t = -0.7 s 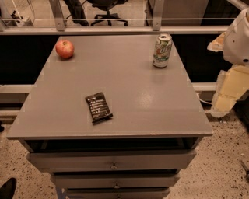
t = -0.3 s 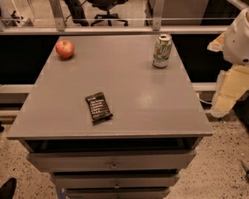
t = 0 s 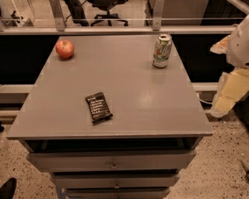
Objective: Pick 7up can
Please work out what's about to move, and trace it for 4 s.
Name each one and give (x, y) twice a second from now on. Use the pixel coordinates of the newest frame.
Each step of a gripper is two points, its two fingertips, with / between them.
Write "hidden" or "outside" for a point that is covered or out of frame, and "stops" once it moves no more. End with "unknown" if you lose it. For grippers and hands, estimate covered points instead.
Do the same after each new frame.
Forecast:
green and white 7up can: (162, 51) (162, 51) (162, 51) (162, 51) (162, 51) (162, 51) (162, 48) (163, 41) (163, 30)
robot gripper: (217, 114)/(212, 50) (203, 103)/(208, 47) (188, 88)/(199, 42) (172, 74)/(189, 36) (159, 65)/(179, 35) (152, 61)/(168, 37) (149, 54)/(161, 37) (149, 46)/(157, 33) (150, 35)/(156, 22)

